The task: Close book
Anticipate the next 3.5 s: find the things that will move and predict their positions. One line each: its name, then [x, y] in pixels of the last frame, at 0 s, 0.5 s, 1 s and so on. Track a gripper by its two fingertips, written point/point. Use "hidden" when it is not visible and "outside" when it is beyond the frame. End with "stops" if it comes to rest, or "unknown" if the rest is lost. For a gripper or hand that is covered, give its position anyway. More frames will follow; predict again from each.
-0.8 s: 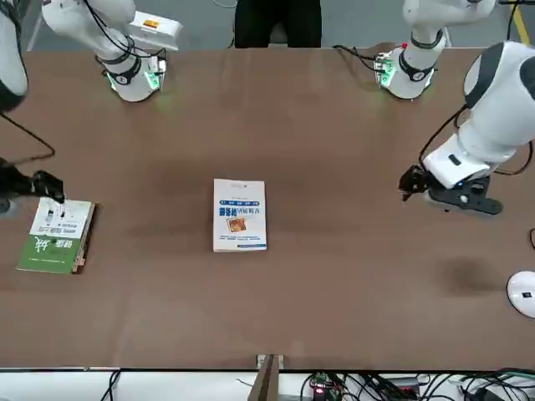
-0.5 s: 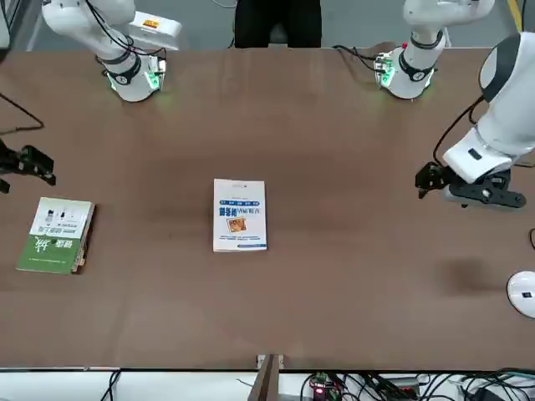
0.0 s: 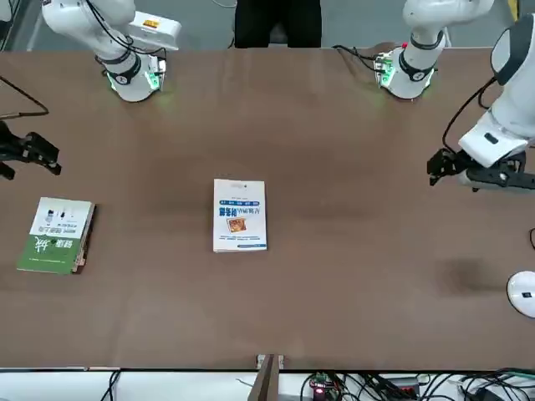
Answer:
left gripper: [59, 174]/[11, 179] [61, 175]/[14, 179] [63, 176]/[17, 180] [65, 176]/[20, 180] [66, 177]/[21, 180] stops
right gripper: [432, 185]/[475, 191] [446, 171]/[490, 175] [468, 169]/[513, 171] [487, 167]/[531, 168] [494, 164]/[533, 164] [500, 160]/[533, 160] stops

